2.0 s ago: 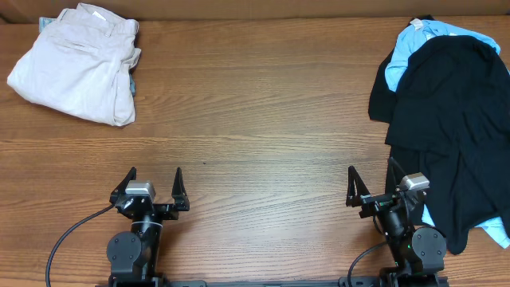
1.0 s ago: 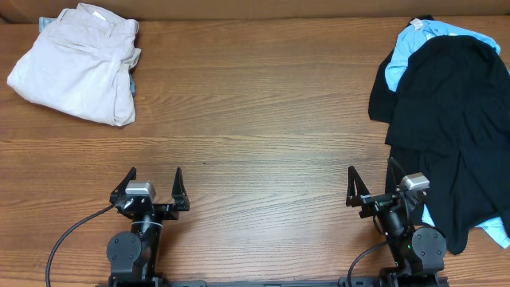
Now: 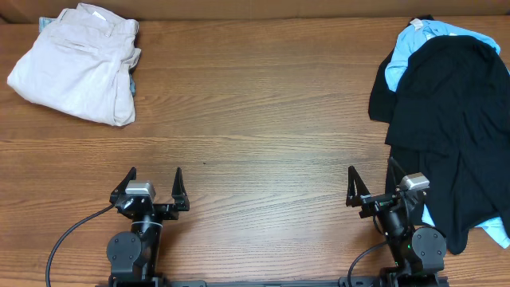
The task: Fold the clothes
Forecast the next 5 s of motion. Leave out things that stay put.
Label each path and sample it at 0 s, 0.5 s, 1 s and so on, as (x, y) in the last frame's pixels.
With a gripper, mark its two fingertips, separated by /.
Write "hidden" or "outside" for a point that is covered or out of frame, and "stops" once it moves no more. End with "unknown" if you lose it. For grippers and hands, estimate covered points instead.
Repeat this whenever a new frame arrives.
robot's left gripper: (136, 169)/(178, 169) (136, 169)/(178, 169) (136, 169)/(178, 169) (136, 169)/(178, 169) (136, 169)/(178, 169) (136, 169)/(178, 169) (136, 169)/(178, 169) (136, 169)/(178, 169) (139, 166)/(181, 168) (136, 154)/(180, 158) (127, 106)/(174, 107)
robot's right gripper: (351, 167)/(390, 160) (351, 167)/(390, 160) (351, 167)/(390, 160) (351, 167)/(390, 160) (351, 167)/(390, 160) (351, 167)/(390, 160) (351, 167)/(390, 160) (351, 167)/(390, 160) (351, 167)/(390, 159) (353, 165)/(392, 157) (357, 156)/(398, 149)

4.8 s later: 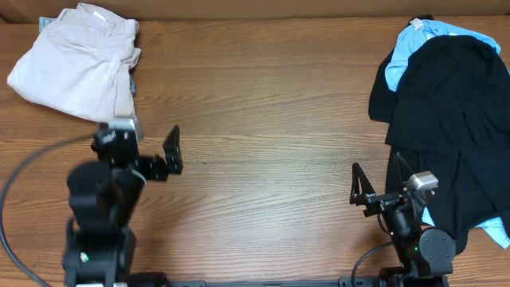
black T-shirt: (454, 128) (454, 128) (454, 128) (454, 128) (454, 128) (454, 128) (454, 128) (433, 135) (381, 153) (328, 172) (303, 182)
robot's left gripper: (130, 125)/(176, 128) (131, 101)/(176, 101) (135, 109)/(179, 108) (139, 112)/(181, 111) (143, 115)/(184, 113) (144, 116)/(184, 113) (144, 117)/(184, 115) (143, 116)/(184, 114) (136, 103)/(178, 102) (97, 107)/(139, 98) (97, 106)/(140, 98)
robot's right gripper: (355, 164)/(395, 155) (359, 122)/(402, 119) (355, 90)/(396, 92) (376, 122)/(404, 127) (388, 127)/(409, 134) (384, 144)/(399, 148) (391, 141)/(395, 143) (395, 136)/(395, 136) (329, 95)/(329, 95) (185, 166)/(185, 166) (197, 156)/(218, 142)

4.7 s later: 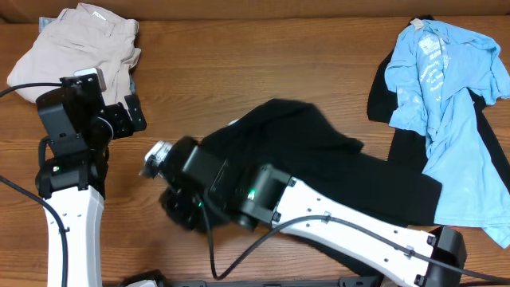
black T-shirt: (307, 179) (300, 184) (293, 189) (292, 190) (280, 187) (265, 183) (249, 179) (242, 177) (240, 174) (237, 167) (239, 167)
robot's left gripper: (95, 107)/(138, 98) (118, 102)/(158, 99) (216, 117)/(246, 134) (222, 132)/(249, 149) (203, 129)/(234, 140) (143, 140)/(177, 138) (141, 142)/(177, 139) (136, 107)/(175, 104) (137, 100)/(175, 97) (136, 92)/(175, 89) (136, 92)/(176, 89)
robot's right gripper: (165, 202)/(171, 195) (261, 107)/(286, 103) (343, 88)/(370, 95) (342, 93)/(370, 100) (338, 111)/(365, 118) (323, 112)/(343, 115) (287, 125)/(304, 124) (283, 117)/(286, 116) (272, 65)/(273, 64) (264, 26)/(264, 26) (263, 57)/(293, 58)

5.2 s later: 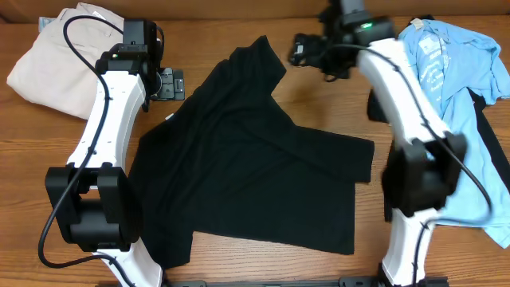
robot's left gripper: (137, 92)/(176, 90) (136, 93)/(172, 91) (135, 93)/(173, 91) (135, 93)/(173, 91) (135, 93)/(173, 91) (120, 89)/(160, 84) (79, 73)/(128, 62) (97, 131)/(142, 113) (130, 232)/(158, 201) (151, 226)/(184, 203) (161, 203)/(194, 193)
robot's right gripper: (292, 61)/(326, 69) (345, 117)/(385, 131) (355, 164)/(374, 174) (361, 177)/(367, 181) (366, 137)/(366, 137) (357, 80)/(365, 84) (365, 87)/(402, 108) (356, 157)/(397, 176) (345, 176)/(384, 194) (345, 173)/(381, 190) (320, 191)/(344, 196)

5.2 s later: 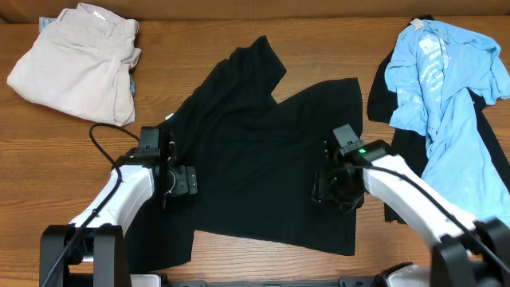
black T-shirt: (244, 160) (244, 157) (244, 138) (244, 130) (244, 130) (244, 130) (244, 128) (245, 127) (247, 124) (250, 120) (251, 118)
robot's left gripper: (160, 192)/(193, 186) (158, 177)/(192, 173) (162, 154)/(196, 152) (151, 153)/(189, 144) (151, 211)/(188, 193) (159, 236)/(191, 215) (166, 229)/(193, 209) (184, 213)/(186, 211) (188, 210)/(189, 210) (171, 169)/(171, 169) (169, 165)/(169, 165)
robot's right gripper: (315, 198)/(339, 201) (312, 196)/(337, 199) (308, 138)/(335, 142) (321, 107)/(357, 113) (327, 147)/(365, 153) (320, 178)/(356, 183) (319, 178)/(355, 184) (318, 177)/(355, 184) (319, 181)/(352, 187) (332, 185)/(358, 193) (342, 189)/(354, 193)

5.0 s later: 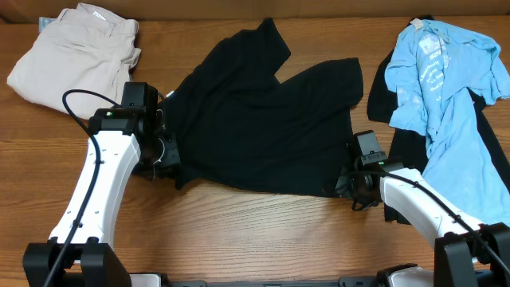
black T-shirt: (251, 118) (251, 107) (251, 82) (225, 109) (246, 130) (238, 46) (233, 27) (248, 36) (262, 40) (266, 47) (270, 33)
robot's left gripper: (169, 165)/(169, 165) (155, 134)/(155, 134) (90, 50)/(91, 50) outside (35, 27)/(35, 27) outside outside (119, 1)/(119, 1) outside outside outside
robot's right gripper: (342, 189)/(354, 193) (352, 183)/(352, 183) (425, 64)/(425, 64) (502, 79)/(502, 79) (460, 54)/(460, 54) outside outside (403, 16)/(403, 16) outside (497, 7)/(497, 7) outside

